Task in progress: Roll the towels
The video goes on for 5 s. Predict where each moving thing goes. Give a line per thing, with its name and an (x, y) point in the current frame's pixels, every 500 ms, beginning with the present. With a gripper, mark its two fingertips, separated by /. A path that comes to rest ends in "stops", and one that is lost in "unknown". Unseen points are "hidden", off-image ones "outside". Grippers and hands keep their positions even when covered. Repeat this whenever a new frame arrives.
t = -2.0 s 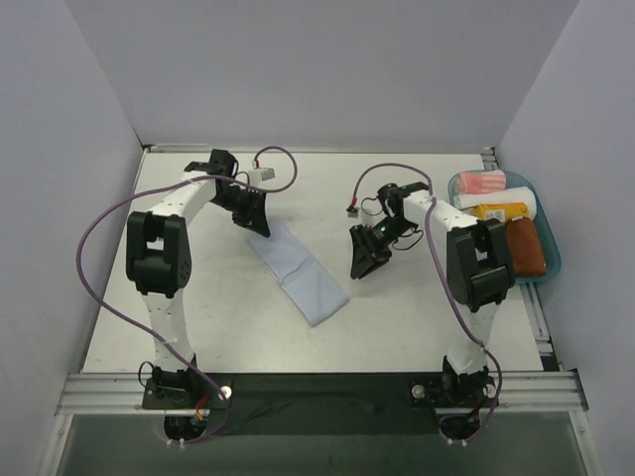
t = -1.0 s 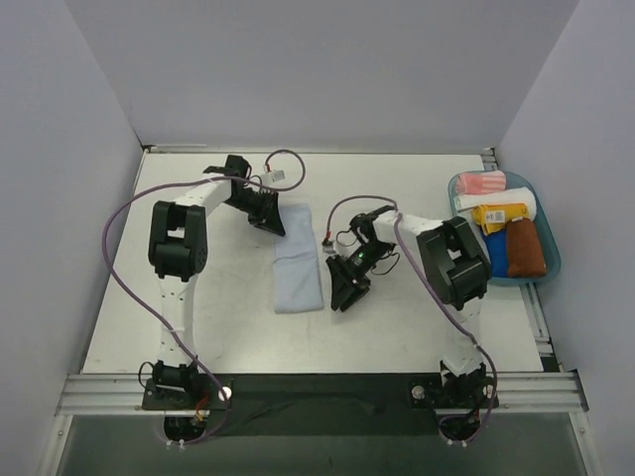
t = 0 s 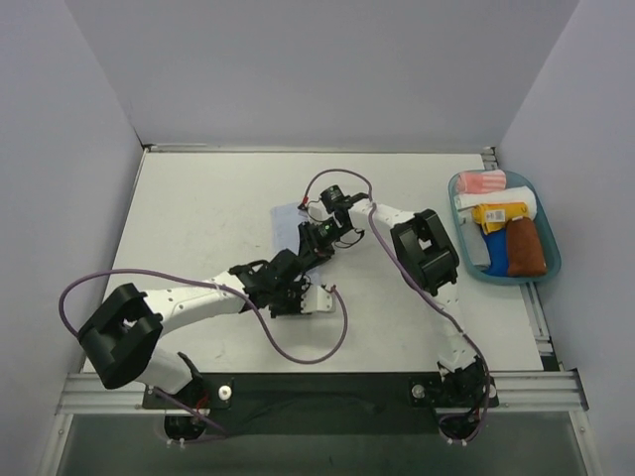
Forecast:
light blue towel: (297, 259) (296, 262) (302, 280) (301, 278) (300, 274) (300, 273) (300, 273) (296, 274) stops
robot's left gripper: (293, 303)/(293, 310) (296, 306)/(296, 306) (292, 334)/(292, 334) (296, 311)/(296, 311) (296, 286)/(296, 286) (298, 287)/(298, 287) (296, 281)/(296, 281) (283, 290)/(283, 290) (285, 288)/(285, 288) (281, 287)/(281, 287) (269, 267)/(274, 274)
robot's right gripper: (296, 271)/(301, 271) (297, 271)/(301, 272) (302, 287)/(306, 287) (301, 281)/(305, 280) (302, 283)/(306, 283) (319, 257)/(328, 258) (341, 250)/(346, 252) (333, 263)/(336, 266) (304, 281)/(307, 285) (296, 293)/(298, 295) (300, 286)/(308, 289)

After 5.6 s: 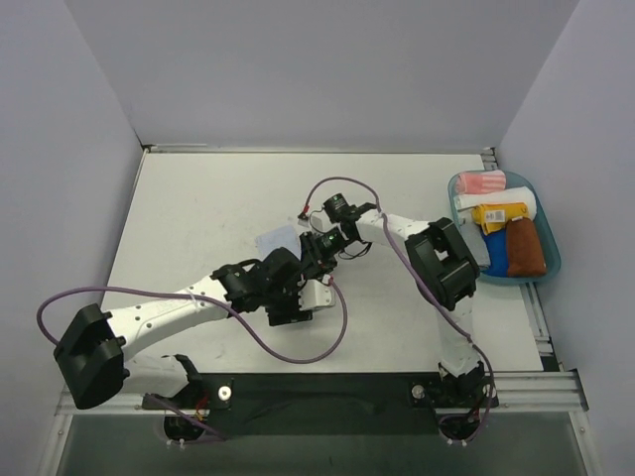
light blue towel: (291, 269) (292, 268) (293, 270) (295, 274) (296, 272) (298, 271) (299, 271) (298, 270) (301, 268) (309, 265) (310, 264)
robot's left gripper: (290, 293)/(292, 316) (293, 289)/(294, 312) (286, 268)/(290, 289) (288, 276)/(292, 293) (285, 291)/(285, 291) (282, 281)/(285, 290) (293, 284)/(295, 293) (290, 293)/(290, 293) (288, 290)/(288, 290) (286, 269)/(290, 283) (279, 279)/(282, 298)
robot's right gripper: (298, 282)/(302, 283) (293, 279)/(297, 279) (295, 285)/(299, 286) (296, 285)/(300, 286) (300, 282)/(303, 283) (300, 282)/(303, 283) (301, 282)/(304, 283) (301, 282)/(304, 283) (301, 282)/(304, 283) (318, 261)/(326, 265) (315, 282)/(322, 283)

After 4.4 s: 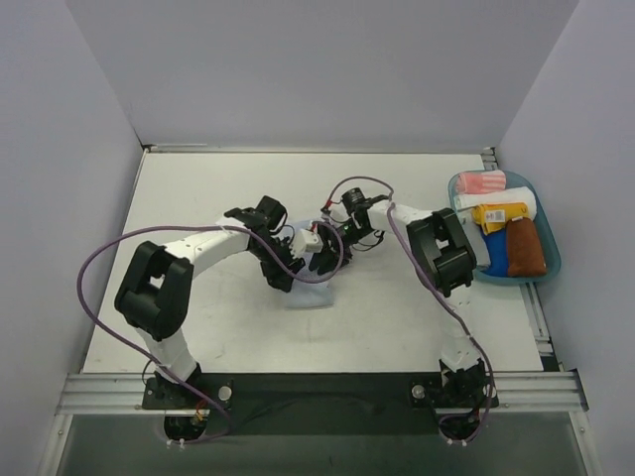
light blue towel: (309, 265) (309, 264) (311, 264) (311, 264) (305, 263) (301, 262) (301, 261) (301, 261) (304, 261) (304, 268) (301, 275)
robot's left gripper: (287, 279)/(290, 290) (277, 277)/(281, 294) (292, 268)/(298, 286) (299, 277)/(301, 282) (292, 283)/(292, 283) (289, 281)/(289, 281) (279, 266)/(287, 279) (299, 288)/(298, 309) (300, 294)/(300, 294) (300, 303)/(300, 303) (299, 308)/(299, 308)
robot's right gripper: (310, 269)/(318, 273) (313, 269)/(318, 270) (330, 276)/(336, 279) (329, 280)/(334, 283) (317, 285)/(322, 287) (309, 291)/(311, 293) (311, 291)/(313, 292) (310, 291)/(313, 292) (311, 287)/(316, 290) (366, 238)/(372, 236) (387, 250)/(413, 218)

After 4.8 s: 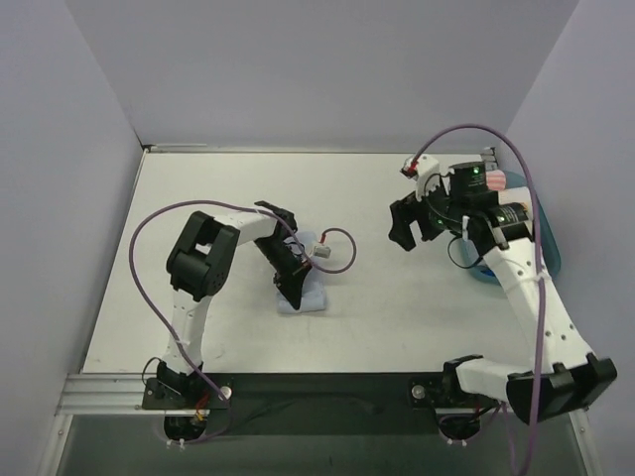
light blue towel: (302, 274) (298, 278) (295, 281) (291, 286) (288, 290) (286, 294) (291, 298) stops
robot's left gripper: (299, 308)/(299, 308) (297, 311)/(297, 311) (292, 313)/(292, 313) (288, 314)/(289, 313) (260, 280)/(262, 281) (224, 272)/(229, 279) (273, 303)/(271, 325) (285, 317)/(283, 326) (287, 319)/(287, 325) (287, 315)/(287, 319) (287, 315)/(287, 316)
robot's right gripper: (390, 235)/(415, 216) (347, 302)/(353, 269) (305, 323)/(304, 299) (300, 314)/(300, 310) (295, 318)/(295, 314) (293, 320)/(294, 319) (296, 326)/(297, 326) (297, 324)/(299, 324) (302, 315)/(308, 313) (350, 267)/(361, 255) (342, 321)/(346, 290)

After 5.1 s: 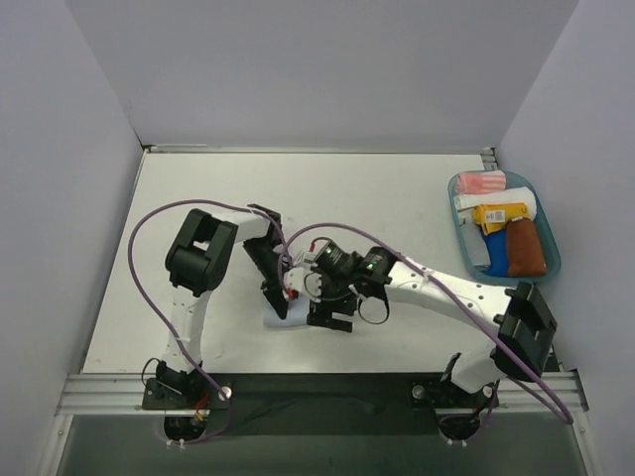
light blue towel: (291, 297) (291, 300) (284, 295) (284, 313) (287, 317) (289, 317) (289, 313) (291, 310) (293, 297) stops
robot's left gripper: (286, 316)/(286, 318) (284, 318)/(284, 319) (275, 303)/(276, 306) (221, 263)/(227, 275) (249, 304)/(250, 329) (289, 321)/(284, 344) (290, 325)/(289, 328) (290, 327)/(290, 330) (292, 298)/(292, 300) stops
robot's right gripper: (332, 327)/(333, 295) (303, 331)/(300, 307) (296, 324)/(295, 316) (295, 335)/(294, 330) (300, 337)/(301, 336) (301, 330)/(303, 330) (302, 328)/(305, 328) (324, 270)/(329, 263) (355, 269)/(360, 260) (329, 305)/(331, 282) (308, 311)/(305, 288)

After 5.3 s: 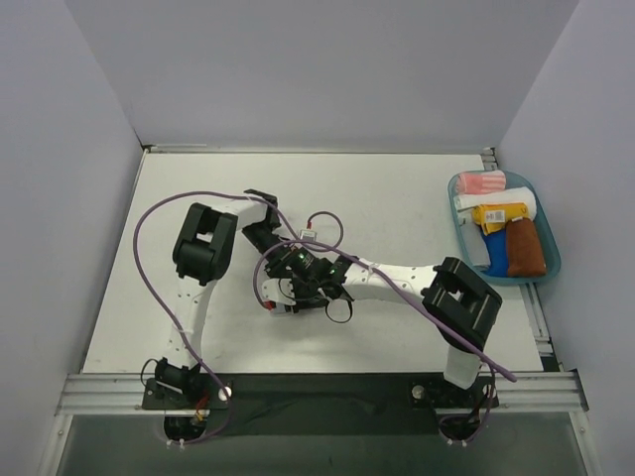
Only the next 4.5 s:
light blue towel: (294, 293) (293, 299) (296, 305) (296, 307) (297, 305) (296, 302) (294, 299) stops
robot's left gripper: (291, 295)/(292, 295) (256, 261)/(258, 263) (234, 265)/(240, 274) (287, 300)/(284, 321) (296, 310)/(295, 315) (291, 300)/(291, 304) (292, 295)/(292, 298) (290, 295)/(291, 297) (284, 286)/(287, 302) (289, 290)/(289, 300)
robot's right gripper: (305, 304)/(304, 297) (305, 313)/(305, 307) (305, 319)/(306, 318) (305, 318)/(307, 317) (307, 314)/(310, 315) (328, 268)/(335, 267) (314, 285)/(323, 286) (306, 292)/(308, 292) stops

